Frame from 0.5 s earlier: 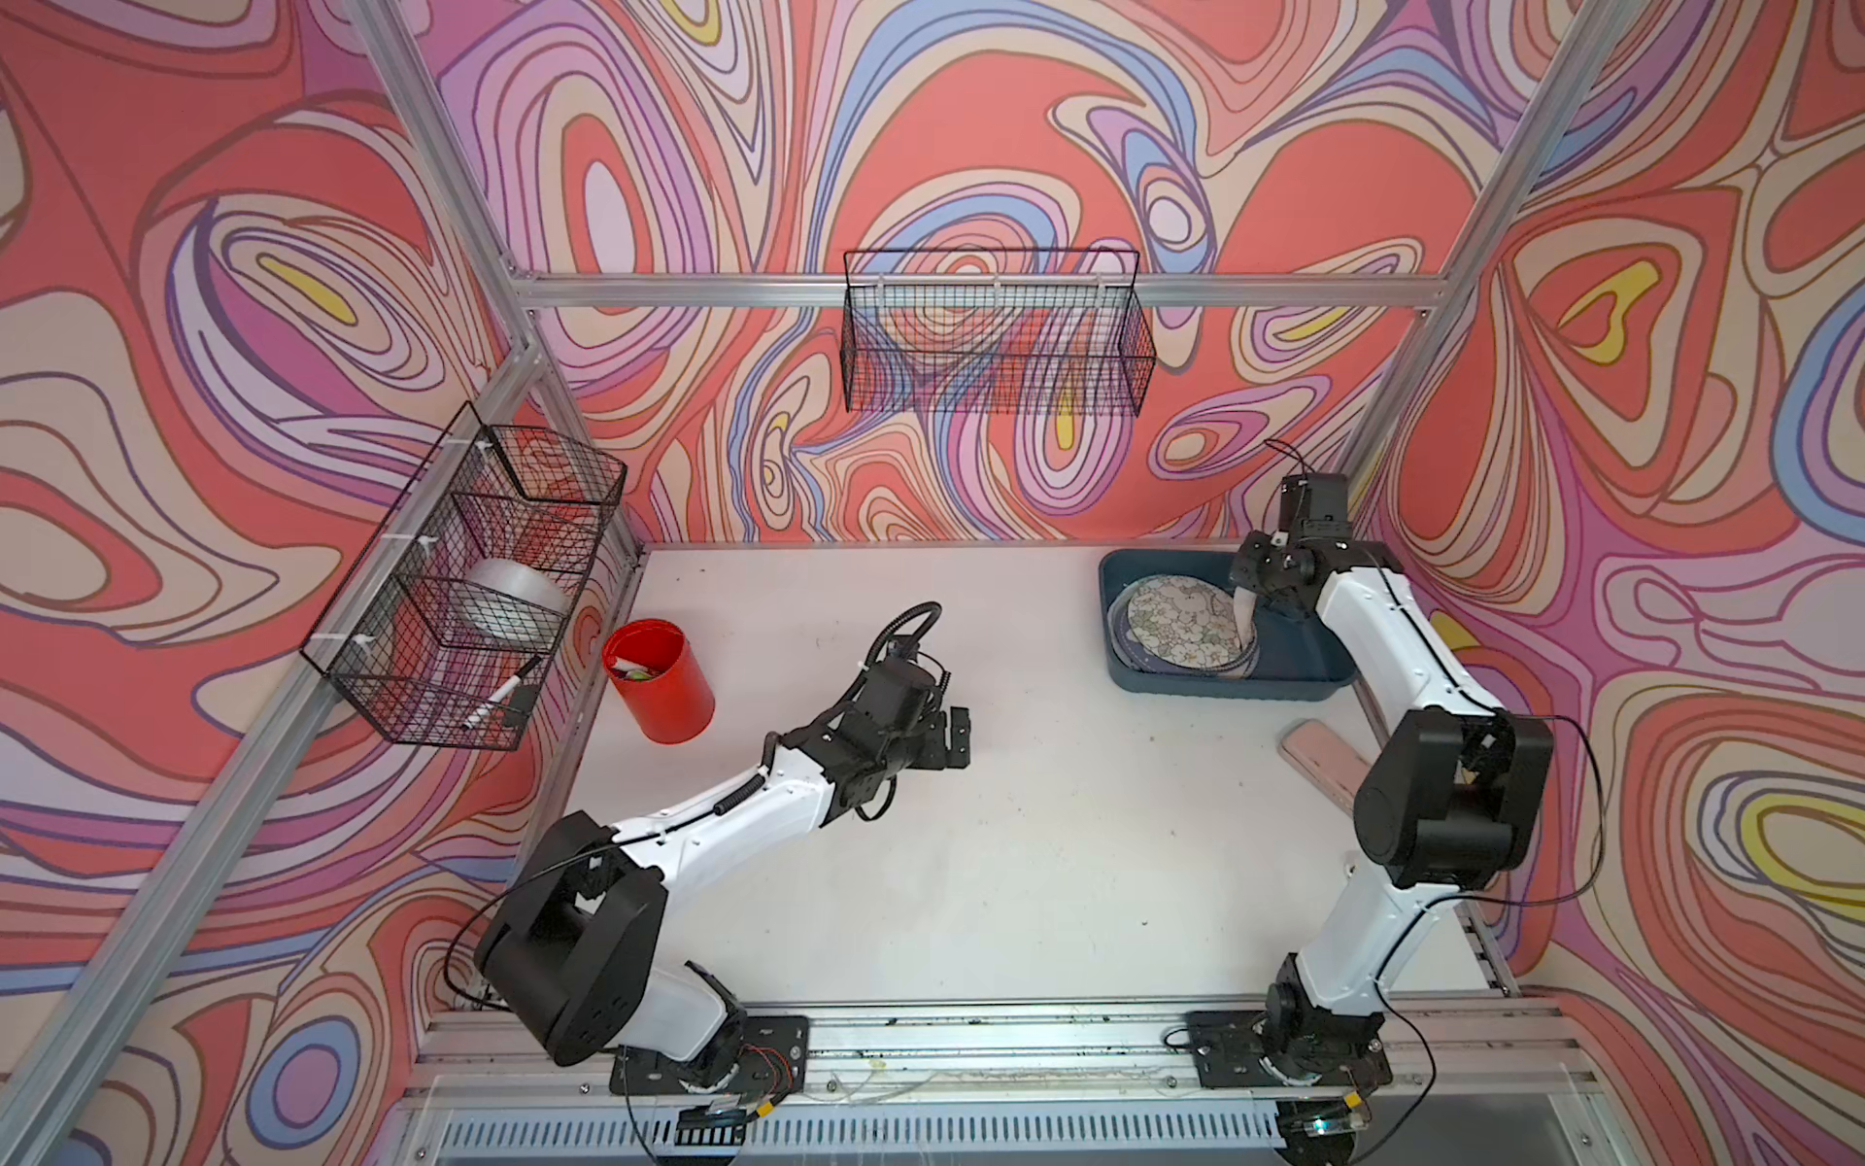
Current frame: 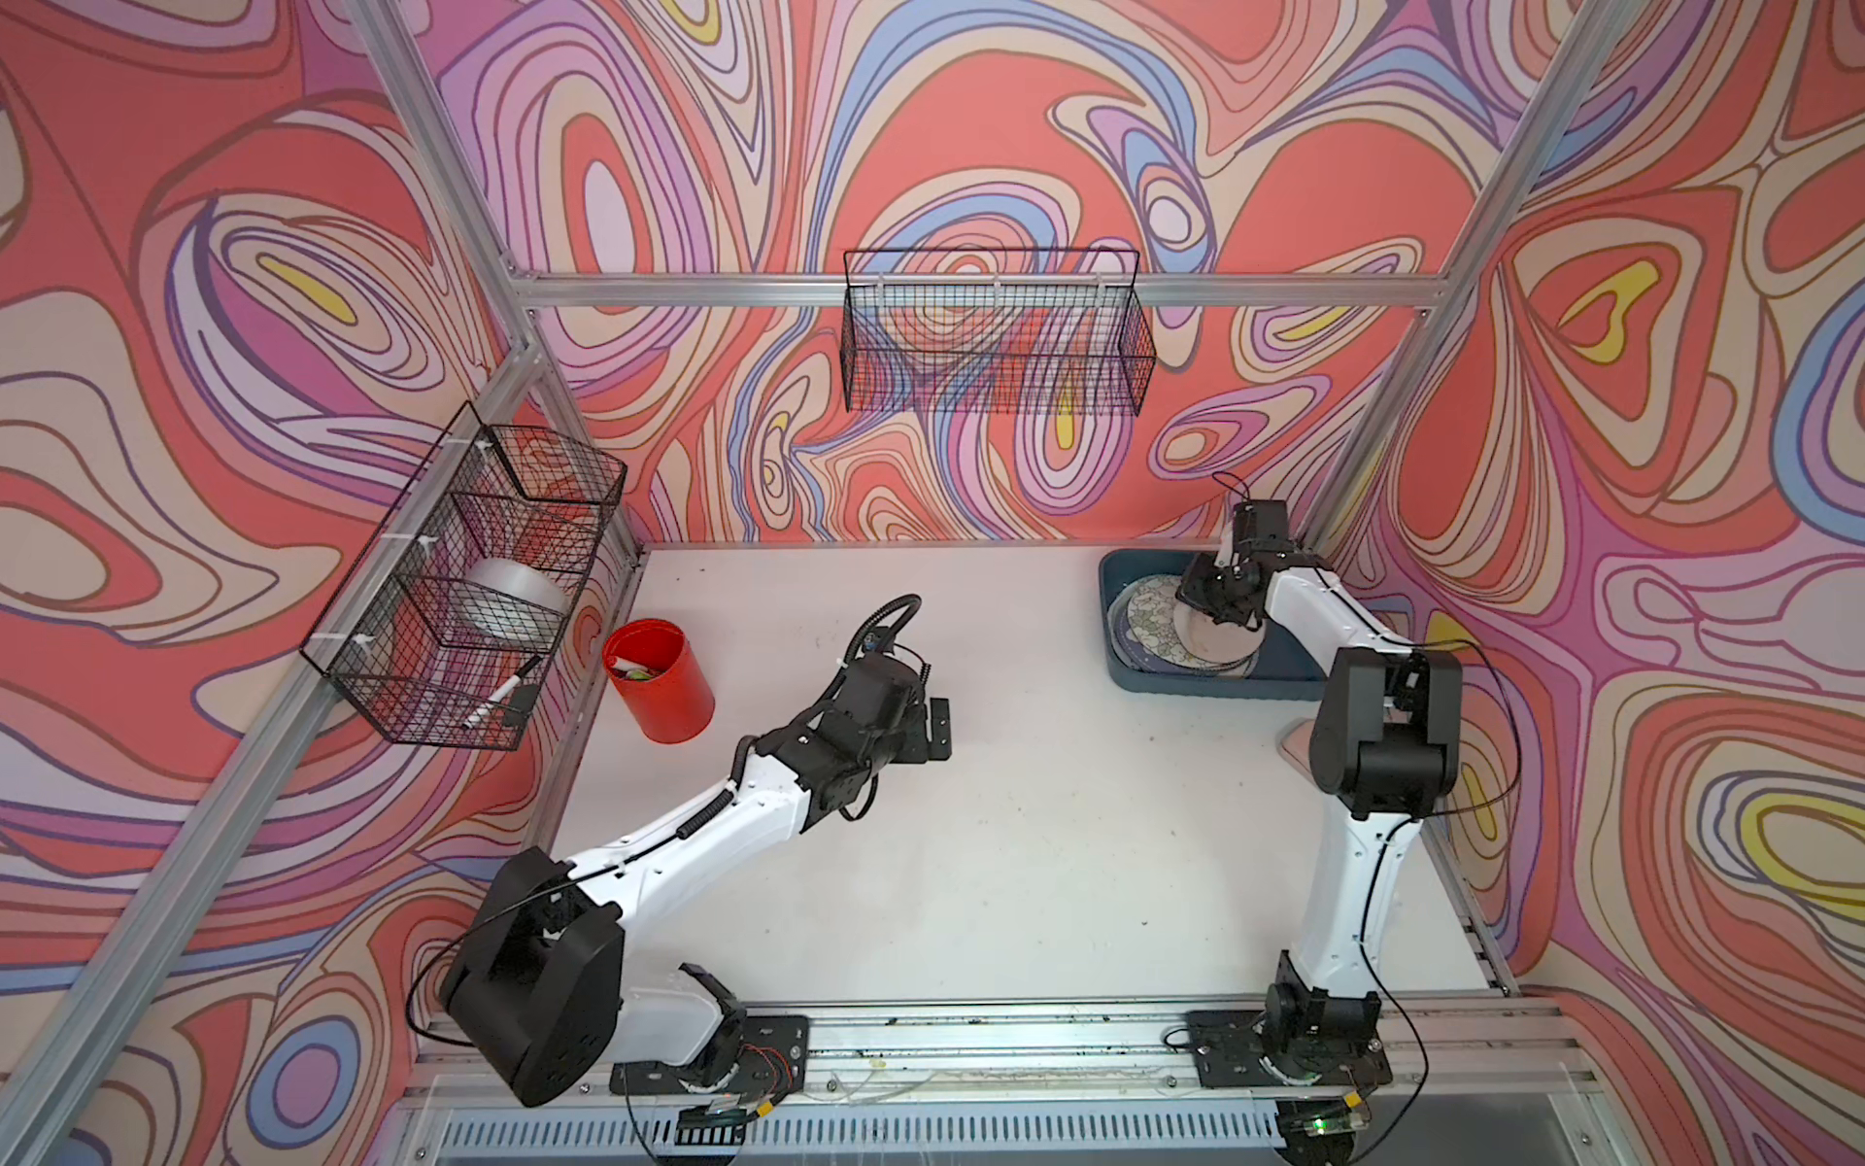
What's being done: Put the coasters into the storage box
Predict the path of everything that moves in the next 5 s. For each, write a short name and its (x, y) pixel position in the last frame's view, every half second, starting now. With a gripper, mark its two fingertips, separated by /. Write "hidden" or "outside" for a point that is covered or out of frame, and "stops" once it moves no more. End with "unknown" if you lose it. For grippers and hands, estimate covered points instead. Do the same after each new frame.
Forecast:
robot's left gripper: (873, 714)/(945, 714) (848, 718)/(921, 717) (787, 722)/(861, 712) (759, 726)/(836, 716) (729, 709)/(805, 700) (686, 732)/(759, 720) (705, 716)/(775, 708) (705, 714)/(776, 707) (705, 713)/(775, 706) (733, 709)/(801, 713) (721, 707)/(791, 706)
robot's right gripper: (1187, 594)/(1189, 595) (1145, 595)/(1175, 611) (1162, 588)/(1221, 609) (1145, 681)/(1210, 685) (1158, 689)/(1225, 689) (1167, 682)/(1235, 683) stops

